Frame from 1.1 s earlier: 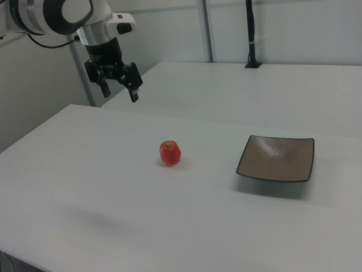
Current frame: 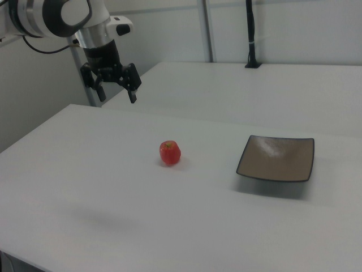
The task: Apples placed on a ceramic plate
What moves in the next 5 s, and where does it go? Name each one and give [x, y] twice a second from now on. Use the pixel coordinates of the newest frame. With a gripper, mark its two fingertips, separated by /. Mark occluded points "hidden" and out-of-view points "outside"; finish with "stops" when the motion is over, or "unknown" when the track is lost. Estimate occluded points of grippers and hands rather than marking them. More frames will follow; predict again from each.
red apple: [170, 153] [170, 153] [170, 153] [170, 153] [170, 153] [170, 153] [169, 150] [164, 136] [159, 122] [165, 114] [204, 126]
gripper: [134, 102]/[106, 100] [135, 106]/[106, 107] [147, 107]/[121, 108] [165, 119]/[142, 120] [175, 134]/[152, 136] [179, 146]/[157, 148] [181, 152]/[159, 155] [180, 153]/[163, 156] [176, 131]/[158, 133] [171, 114]/[152, 115] [210, 129]/[188, 129]

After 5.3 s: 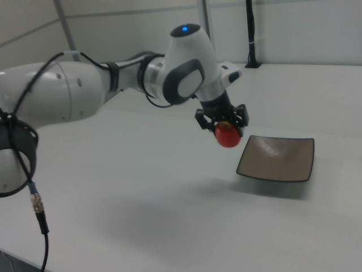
red apple: [227, 134] [265, 144] [271, 150] [274, 155] stops
gripper: [243, 135]/[221, 137] [279, 143]/[258, 145] [288, 150]/[267, 153] [287, 155]/[266, 158] [289, 149]/[263, 153] [274, 115]/[248, 118] [233, 93]/[207, 89] [170, 98]/[150, 87] [129, 106]/[109, 97] [125, 107]/[103, 100] [136, 105]/[112, 100]

